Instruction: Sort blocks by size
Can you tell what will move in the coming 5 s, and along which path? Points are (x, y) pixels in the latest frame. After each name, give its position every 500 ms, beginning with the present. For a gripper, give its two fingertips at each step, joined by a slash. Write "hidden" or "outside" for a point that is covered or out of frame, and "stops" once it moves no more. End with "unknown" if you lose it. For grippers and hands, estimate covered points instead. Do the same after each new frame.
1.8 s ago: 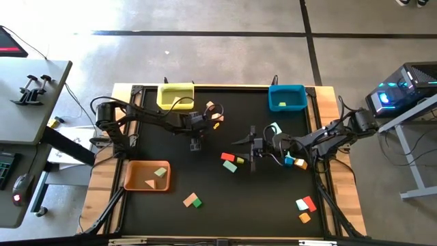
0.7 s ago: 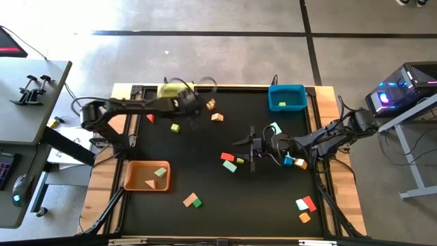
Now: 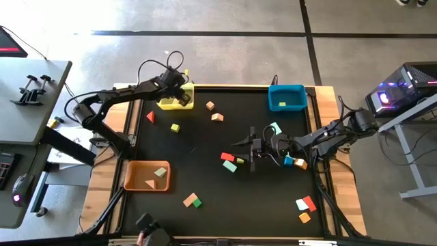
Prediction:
blue cube: (289, 161) (289, 161) (289, 161) (289, 161) (289, 161) hidden hidden hidden (262, 135) (268, 117) hidden
left gripper: (178, 92)/(181, 98) (176, 88)/(186, 100) (201, 111)/(206, 124) (214, 133)/(218, 147) (216, 141)/(220, 155) (216, 144)/(221, 158) (216, 144)/(221, 158) (216, 144)/(221, 158) (216, 144)/(221, 158) (221, 145)/(225, 159) (223, 146)/(227, 159)
right gripper: (231, 144)/(231, 146) (231, 144)/(231, 146) (236, 141)/(235, 152) (259, 146)/(256, 154) (278, 148)/(275, 158) (288, 153)/(285, 164) (290, 156)/(286, 166) (288, 157)/(286, 164) (271, 140)/(269, 147) (269, 114)/(268, 120) (279, 101)/(278, 108)

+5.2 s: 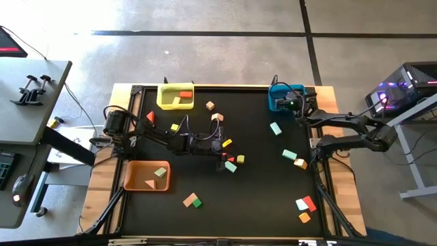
left gripper: (223, 146)/(227, 159) (224, 146)/(228, 160) (225, 146)/(229, 160) (225, 146)/(229, 160) (225, 146)/(229, 160) (225, 146)/(229, 160) (227, 151)/(230, 165) (232, 156)/(234, 169) stops
right gripper: (283, 100)/(281, 107) (271, 111)/(268, 119) (262, 125)/(259, 132) (268, 145)/(265, 152) (287, 153)/(282, 161) (282, 156)/(278, 166) (289, 182)/(285, 193) (293, 189)/(287, 199) (299, 194)/(292, 205) (302, 204)/(295, 212) (302, 206)/(295, 212)

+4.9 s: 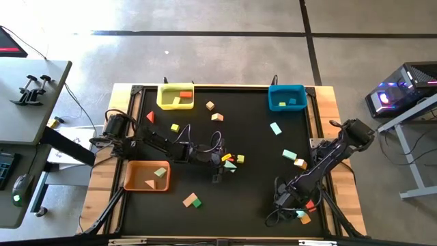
mint triangular block: (300, 212) (300, 210) (261, 178) (253, 170) (241, 163) (240, 165) (240, 165) (237, 164) (229, 163) hidden hidden
left gripper: (234, 156)/(235, 169) (234, 156)/(235, 169) (234, 156)/(235, 169) (237, 161)/(236, 174) (242, 163)/(238, 174) (242, 160)/(239, 172) (242, 163)/(239, 169) (239, 162)/(237, 168) (231, 160)/(228, 166) (190, 164)/(186, 169) (154, 171)/(148, 174)
right gripper: (302, 206)/(295, 213) (301, 206)/(294, 211) (262, 175)/(257, 180) (252, 166)/(250, 173) (238, 160)/(239, 167) (236, 162)/(238, 168) (236, 161)/(238, 169) (236, 156)/(238, 167) (238, 149)/(238, 160) stops

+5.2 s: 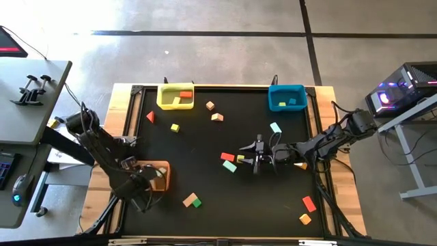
tan rectangular block: (190, 200) (190, 200) (190, 200) (190, 200) (190, 200) (190, 200) (190, 200) (190, 199) (190, 198) (189, 184) (189, 183)
left gripper: (145, 174)/(139, 176) (146, 171)/(137, 174) (152, 168)/(140, 174) (178, 166)/(170, 179) (202, 157)/(198, 174) (211, 153)/(209, 168) (199, 174)/(193, 188) (190, 190)/(180, 201) (189, 191)/(184, 201) (188, 180)/(181, 190) (187, 180)/(179, 190)
right gripper: (239, 149)/(238, 160) (239, 149)/(238, 160) (239, 149)/(238, 160) (239, 149)/(238, 160) (239, 149)/(238, 160) (240, 152)/(239, 163) (241, 156)/(240, 167) (241, 154)/(240, 165) (241, 152)/(240, 163) (241, 152)/(240, 163) (257, 136)/(252, 145)

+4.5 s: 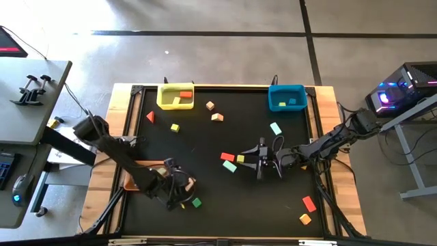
left gripper: (188, 180)/(181, 190) (187, 180)/(179, 190) (186, 178)/(178, 189) (183, 176)/(176, 187) (181, 174)/(173, 186) (180, 173)/(172, 185) (180, 174)/(173, 186) (183, 176)/(175, 189) (186, 175)/(180, 188) (189, 172)/(184, 185) (189, 174)/(186, 182)
right gripper: (241, 152)/(240, 163) (257, 136)/(252, 145) (261, 135)/(255, 145) (259, 140)/(254, 150) stops

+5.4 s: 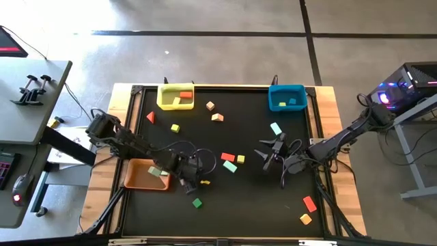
tan rectangular block: (184, 180) hidden hidden (181, 102) (178, 100) stops
left gripper: (187, 174)/(185, 181) (190, 144)/(190, 151) (189, 114)/(191, 121) (176, 97)/(182, 103) (171, 95)/(180, 104) (179, 100)/(189, 111) (201, 129)/(203, 141) (198, 124)/(205, 137) (192, 105)/(202, 118) (199, 98)/(206, 109) (199, 111)/(206, 123)
right gripper: (259, 141)/(254, 150) (259, 141)/(254, 150) (259, 141)/(254, 150) (259, 141)/(254, 150) (259, 140)/(255, 149) (259, 141)/(254, 150) (258, 144)/(253, 152) (259, 133)/(253, 141) (261, 111)/(254, 128) (266, 95)/(258, 114) (251, 117)/(246, 125)

